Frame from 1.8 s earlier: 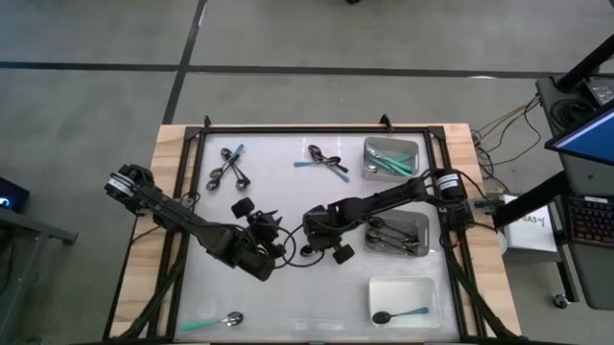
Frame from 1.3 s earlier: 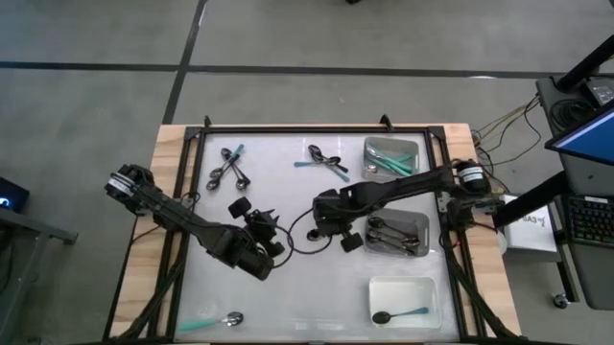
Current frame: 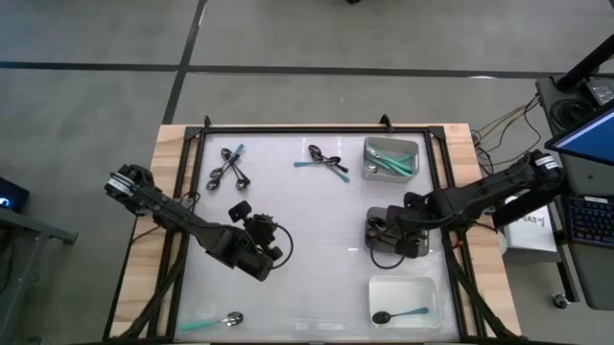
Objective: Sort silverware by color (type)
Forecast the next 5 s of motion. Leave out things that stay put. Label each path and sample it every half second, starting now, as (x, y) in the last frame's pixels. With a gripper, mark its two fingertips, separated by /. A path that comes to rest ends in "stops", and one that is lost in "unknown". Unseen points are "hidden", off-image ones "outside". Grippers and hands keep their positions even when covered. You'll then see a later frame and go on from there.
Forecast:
robot's left gripper: (273, 218)/(277, 222) (273, 217)/(276, 222) (273, 212)/(276, 217) (262, 183)/(266, 187) (257, 173)/(261, 176) (252, 157)/(256, 161) (252, 157)/(256, 160) (252, 157)/(256, 160) (246, 157)/(250, 160) (239, 151)/(243, 154) (228, 145)/(232, 148)
robot's right gripper: (397, 232)/(398, 232) (399, 236)/(399, 236) (399, 237)/(399, 237) (397, 238)/(398, 231) (389, 229)/(391, 220) (355, 182)/(359, 174) (336, 180)/(338, 173) (320, 176)/(321, 167) (323, 178)/(322, 170) (315, 171)/(315, 163) (310, 168)/(310, 160)

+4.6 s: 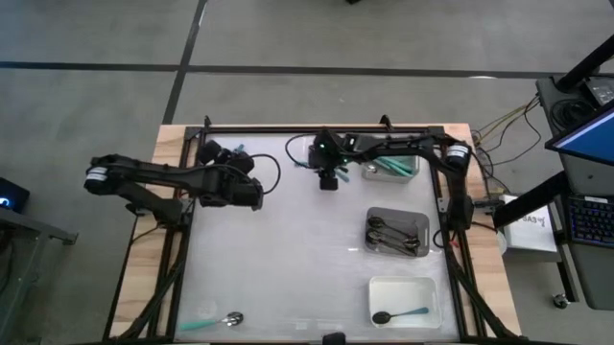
black spoon with blue handle: (319, 162) (317, 162) (316, 161) (316, 161) (317, 161) (319, 159) (337, 176) (379, 218) (403, 253) (412, 287) (412, 298)
robot's left gripper: (237, 150)/(241, 153) (226, 144)/(230, 147) (219, 142)/(224, 146) (218, 143)/(223, 146) (218, 143)/(223, 146) (218, 143)/(223, 146) (217, 143)/(222, 146) (214, 141)/(219, 144) (208, 127)/(214, 129) stops
robot's right gripper: (314, 169)/(314, 161) (308, 168)/(308, 160) (304, 163)/(304, 155) (308, 161)/(309, 154) (313, 162)/(313, 162) (313, 157)/(313, 157) (330, 177)/(330, 177) (370, 217)/(370, 217) (395, 258)/(395, 258) (412, 293)/(412, 293) (406, 305)/(406, 305)

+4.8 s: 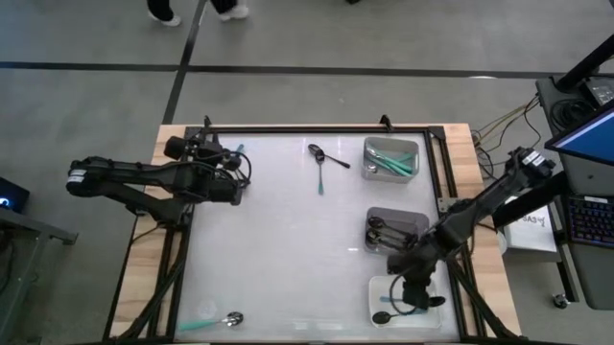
black spoon with blue handle: (414, 300) (408, 296) (401, 292) (398, 289) stops
black spoon: (327, 156) (327, 156) (327, 156) (327, 156) (327, 156) (327, 156) (327, 156) (327, 156) (329, 155) (331, 149) (333, 142)
robot's left gripper: (209, 127)/(215, 129) (211, 131)/(217, 134) (212, 132)/(217, 134) (212, 134)/(218, 136) (214, 138)/(219, 140) stops
robot's right gripper: (408, 305)/(408, 305) (402, 303)/(402, 303) (392, 296)/(393, 295) (392, 298)/(392, 292) (354, 217)/(356, 210) (337, 179)/(339, 173) (330, 160)/(334, 155) (326, 157)/(329, 151) (330, 156)/(332, 152) (331, 156)/(331, 156) (333, 143)/(333, 143)

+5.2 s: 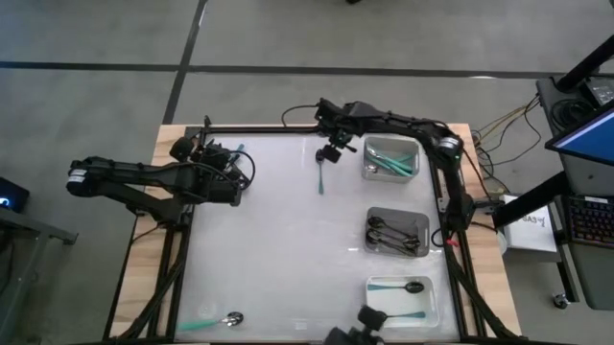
black spoon with blue handle: (320, 171) (320, 171) (320, 171) (320, 171) (320, 171) (320, 171) (320, 171) (320, 171) (320, 171) (323, 176) (331, 190)
black spoon: (334, 139) (363, 185) (390, 228) stops
robot's right gripper: (336, 139)/(337, 139) (371, 177)/(371, 177) (394, 232)/(394, 232) (399, 239)/(400, 237) (383, 228)/(384, 224) (343, 183)/(345, 179) (320, 170)/(323, 168) (313, 169)/(318, 167) (315, 169)/(321, 166) (320, 167)/(324, 165) (322, 167)/(322, 167)

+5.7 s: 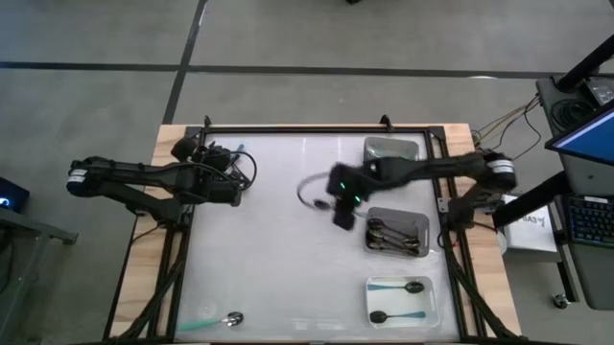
black spoon with blue handle: (342, 210) (391, 287) (399, 309) (405, 304) (401, 302) (394, 300) stops
robot's left gripper: (215, 142)/(220, 145) (215, 142)/(220, 145) (215, 142)/(220, 145) (215, 142)/(220, 145) (216, 142)/(220, 145) (217, 146)/(222, 149) (224, 208)/(226, 213) (223, 253)/(223, 258) (213, 300)/(212, 306) (208, 321)/(206, 327) (210, 324)/(209, 330)
robot's right gripper: (333, 208)/(333, 208) (384, 283)/(384, 283) (394, 312)/(394, 312) (401, 308)/(401, 308) (400, 307)/(400, 306) (398, 307)/(397, 301) (376, 279)/(375, 275) (368, 265)/(366, 260) stops

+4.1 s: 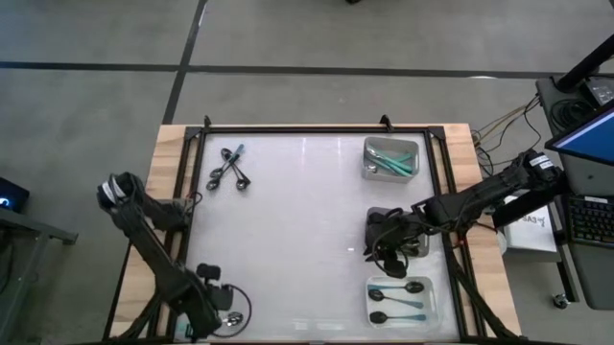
silver spoon with mint handle: (212, 322) (212, 322) (212, 322) hidden hidden hidden hidden (248, 277) stops
robot's left gripper: (212, 305)/(211, 310) (209, 324)/(207, 329) (211, 326)/(209, 332) (218, 314)/(216, 320) (221, 311)/(220, 317) (219, 305)/(218, 310) (225, 302)/(225, 307) (248, 278)/(248, 278) (274, 250)/(274, 250) (264, 282)/(264, 283) (247, 271)/(249, 279)

